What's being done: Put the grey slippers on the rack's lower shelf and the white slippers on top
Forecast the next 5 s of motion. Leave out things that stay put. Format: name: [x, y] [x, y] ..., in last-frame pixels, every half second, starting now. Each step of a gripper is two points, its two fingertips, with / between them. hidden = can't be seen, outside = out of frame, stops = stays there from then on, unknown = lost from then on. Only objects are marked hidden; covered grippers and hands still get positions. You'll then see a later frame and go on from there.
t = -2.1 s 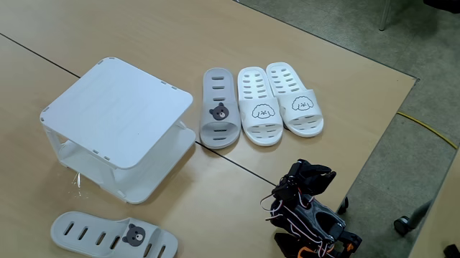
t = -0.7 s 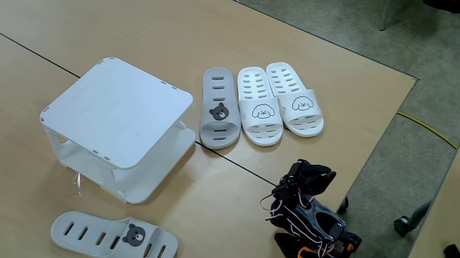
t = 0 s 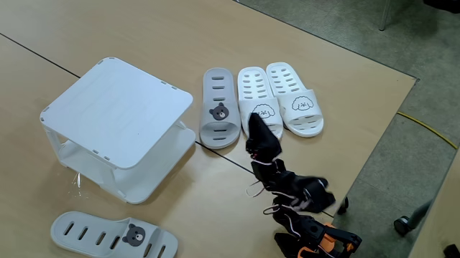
grey bear slipper: [114, 237] [114, 237] [114, 237] [114, 237] [115, 238] [132, 233] [162, 208] [166, 183] [137, 171] [115, 156] [116, 158]
gripper: [254, 111]/[254, 111] [196, 179]/[196, 179] [161, 231]/[163, 236] [143, 231]/[148, 241] [122, 230]/[123, 236] [134, 203]/[134, 204] [180, 204]/[180, 204] [190, 168]/[190, 169] [152, 159]/[152, 159] [126, 142]/[126, 143] [130, 153]/[131, 165]

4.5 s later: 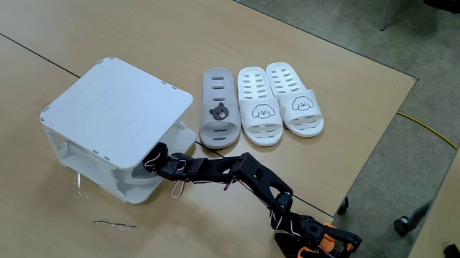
grey bear slipper: [219, 108] [219, 108] [219, 108] [219, 108] [219, 108] [219, 108] [224, 101] [229, 91] [235, 82] [218, 114] [201, 147]
gripper: [126, 142]/[126, 143] [130, 153]/[131, 165] [158, 161]/[159, 171] [196, 166]/[196, 166] [213, 131]/[213, 133] [217, 115]/[214, 124] [217, 100]/[214, 108] [220, 97]/[220, 98] [238, 74]/[237, 74] [246, 118]/[246, 118] [213, 147]/[213, 148]

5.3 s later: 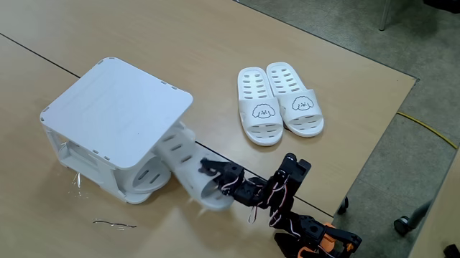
grey bear slipper: [191, 166] [172, 151] [154, 137] [147, 129] [152, 131] stops
white puppy slipper: [259, 106] [259, 106] [259, 106] [259, 106] [259, 106] [259, 106] [259, 106] [259, 106] [257, 102] [259, 64] [239, 61]
gripper: [200, 161]/[200, 161] [185, 144]/[184, 145] [162, 124]/[162, 124] [159, 117]/[159, 130] [177, 124]/[178, 139] [208, 131]/[208, 132] [252, 128]/[251, 133] [271, 108]/[267, 119] [260, 94]/[257, 99] [262, 55]/[262, 55] [259, 41]/[259, 41]

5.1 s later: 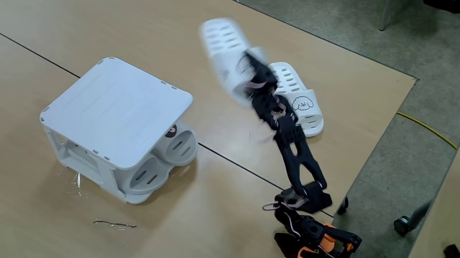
white puppy slipper: [234, 62] [162, 110] [123, 125] [104, 119] [100, 120] stops
gripper: [243, 52]/[243, 53] [175, 111]/[175, 111] [122, 92]/[122, 93] [109, 104]/[109, 105] [105, 107]/[106, 121] [108, 110]/[110, 124] [120, 117]/[123, 131] [173, 103]/[173, 107] [207, 129]/[207, 129] [241, 134]/[240, 138] [298, 134]/[298, 134]

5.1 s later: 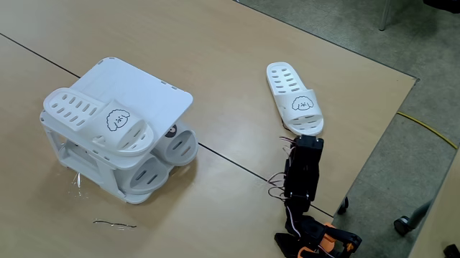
white puppy slipper: [295, 100] [292, 95] [289, 90] [277, 77] [288, 25] [227, 61] [180, 97] [144, 85] [130, 87] [127, 90] [127, 91]
gripper: [302, 136]/[302, 136] [311, 112]/[307, 118] [305, 94]/[301, 100] [284, 75]/[284, 76] [297, 25]/[297, 25] [260, 44]/[260, 44] [199, 84]/[199, 85] [164, 70]/[164, 71] [144, 75]/[144, 76] [143, 80]/[144, 93] [169, 89]/[169, 102]

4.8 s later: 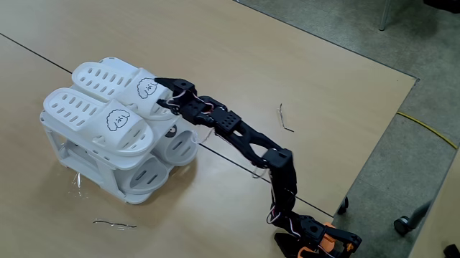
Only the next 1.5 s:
gripper: [154, 81]/[154, 95] [205, 74]/[205, 74] [263, 117]/[263, 117] [333, 167]/[333, 167]

